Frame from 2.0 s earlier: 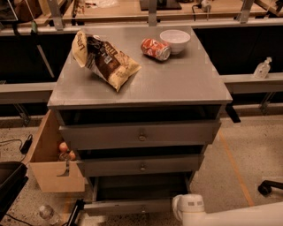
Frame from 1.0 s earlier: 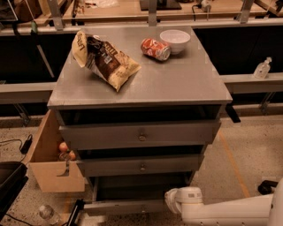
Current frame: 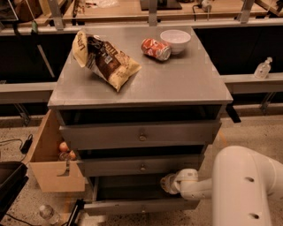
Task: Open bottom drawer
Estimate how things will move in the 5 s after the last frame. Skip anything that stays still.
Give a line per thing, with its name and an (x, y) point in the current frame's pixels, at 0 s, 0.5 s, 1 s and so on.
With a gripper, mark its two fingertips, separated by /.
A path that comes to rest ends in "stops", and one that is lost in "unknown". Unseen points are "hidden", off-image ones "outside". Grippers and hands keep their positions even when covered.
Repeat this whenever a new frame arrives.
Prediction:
gray wooden drawer: (141, 194) (141, 194) (141, 194) (141, 197) stops
white robot gripper: (162, 186)/(165, 181) (160, 190)/(162, 186) (161, 201)/(162, 197) (161, 209)/(162, 205) (161, 217)/(161, 212) (161, 217)/(161, 212) (161, 217)/(161, 212) (161, 217)/(161, 212) (161, 217)/(161, 212) (161, 218)/(161, 211) (161, 222)/(158, 209)

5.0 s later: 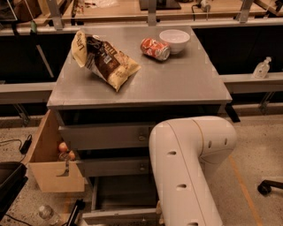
gray wooden drawer: (141, 199) (141, 199) (141, 199) (141, 199) (141, 199) (141, 199) (141, 199) (141, 199) (141, 201) (142, 203) (142, 205)
white robot gripper: (161, 222)/(158, 209) (161, 216)/(160, 212) (162, 217)/(162, 212) (164, 210)/(166, 206) (167, 200)/(168, 196) (166, 196)/(168, 192) (165, 197)/(166, 193) (165, 198)/(166, 194) (165, 205)/(166, 201) (166, 213)/(167, 209) (168, 216)/(168, 212)

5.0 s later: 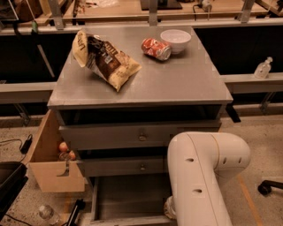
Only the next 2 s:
white robot gripper: (168, 216)/(168, 212) (168, 219)/(169, 215) (168, 220)/(169, 215) (169, 221)/(168, 213) (172, 223)/(166, 207)

